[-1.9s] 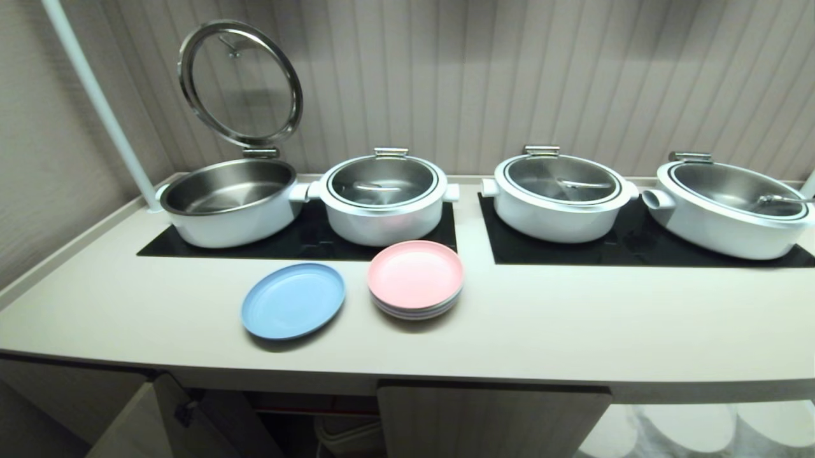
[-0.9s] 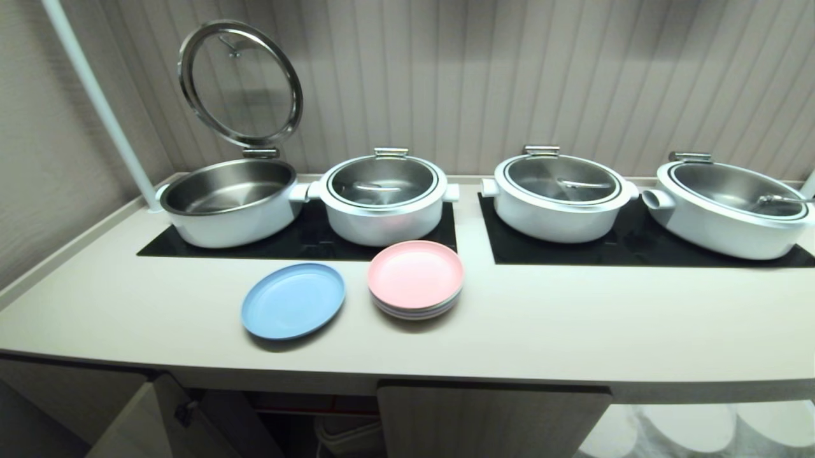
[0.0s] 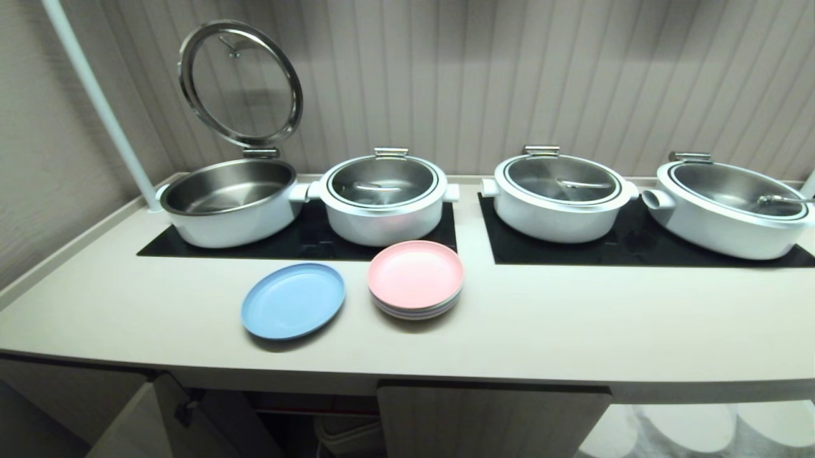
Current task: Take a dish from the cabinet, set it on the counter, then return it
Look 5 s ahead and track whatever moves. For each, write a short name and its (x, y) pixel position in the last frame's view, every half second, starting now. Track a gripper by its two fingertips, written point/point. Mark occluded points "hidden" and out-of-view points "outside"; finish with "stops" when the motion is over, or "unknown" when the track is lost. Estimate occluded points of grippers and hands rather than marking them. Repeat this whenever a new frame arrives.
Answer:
robot's left gripper: outside outside outside outside outside outside outside outside (37, 437)/(40, 437) (130, 349)/(132, 349) (199, 297)/(201, 297)

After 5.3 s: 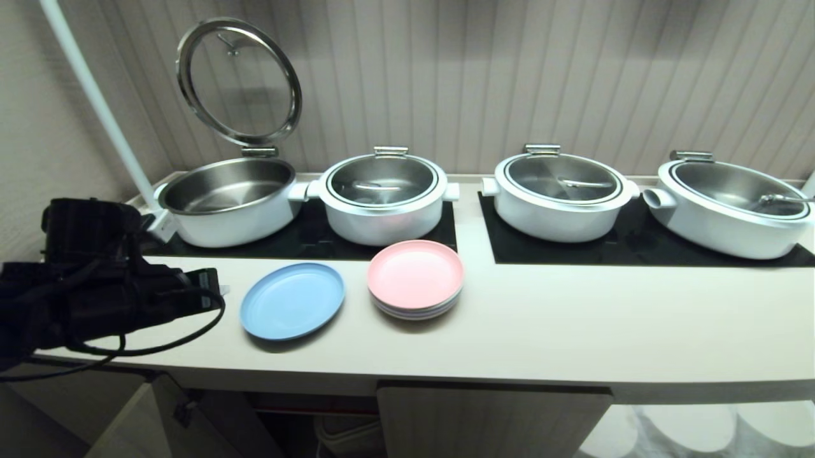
robot's left gripper: (217, 290)/(218, 290) (220, 292)/(221, 291) (220, 292)/(234, 288) (193, 306)/(234, 294) (202, 309)/(251, 295) (214, 306)/(264, 290) (223, 317)/(273, 301) (229, 317)/(277, 301) (228, 314)/(276, 297) (215, 318)/(264, 302) (216, 319)/(265, 302)

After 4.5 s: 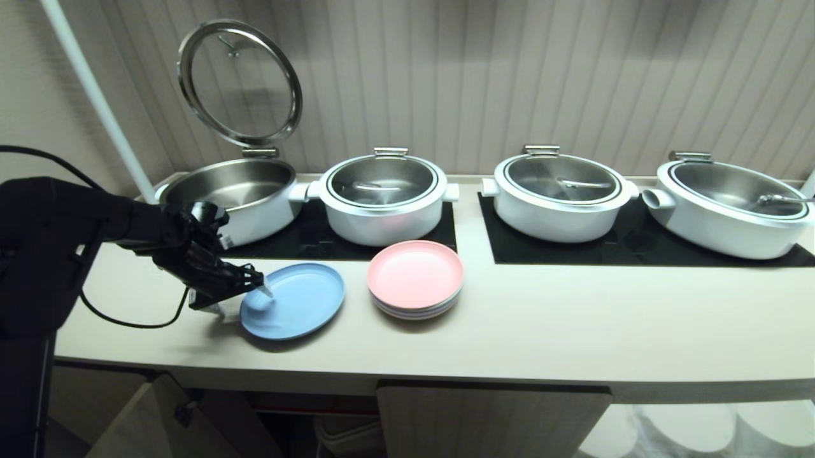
blue plate: (293, 302) (293, 302) (293, 302) (294, 300) (300, 292) (299, 293) (298, 297) (300, 308) (295, 313) (290, 319) (287, 337)
robot's left gripper: (214, 319)/(264, 302) (217, 319)/(266, 302) (223, 318)/(271, 303) (234, 317)/(268, 306) (249, 313)/(256, 311) (248, 313)/(255, 311) (245, 321)/(252, 319) (243, 325)/(247, 323) (236, 322)/(239, 320) (231, 331)/(234, 329) (226, 347)/(229, 346)

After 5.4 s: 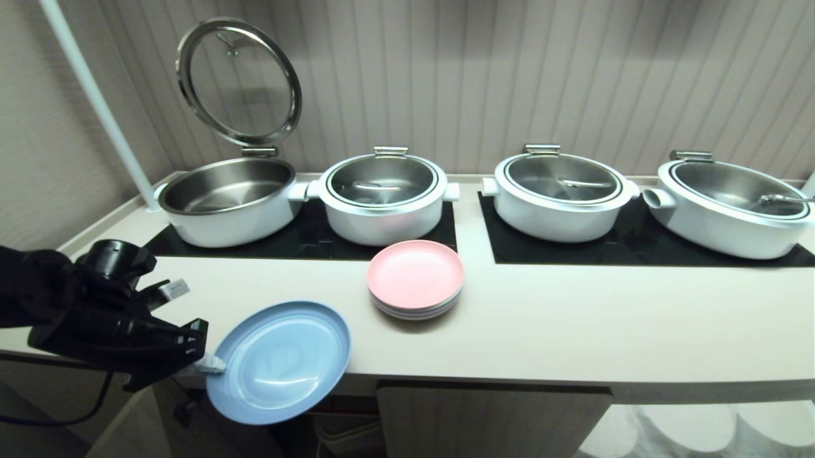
blue plate: (279, 363) (278, 390) (277, 418) (278, 436) (281, 447) (284, 454) (288, 456) stops
robot's left gripper: (212, 372)/(216, 370) (208, 398)/(211, 396) (201, 435)/(204, 433) outside outside outside outside outside outside outside outside

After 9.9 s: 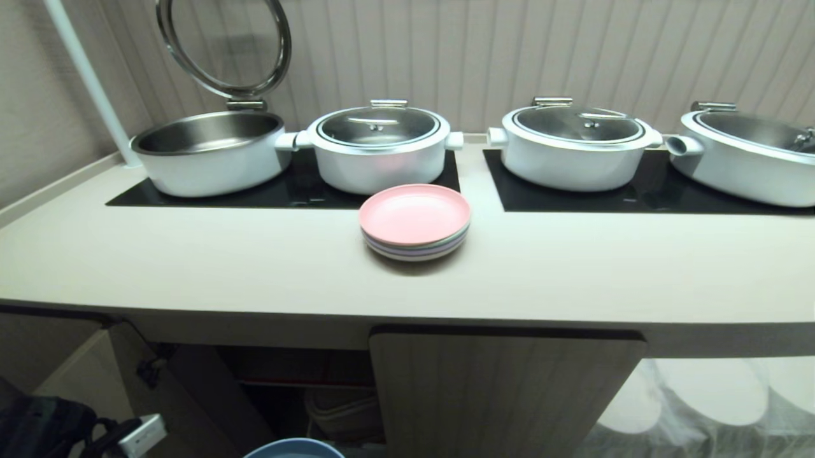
blue plate: (292, 455) (292, 455) (292, 455) (292, 455) (292, 455) (292, 455) (292, 455) (288, 454) (285, 451) (279, 445) (273, 436)

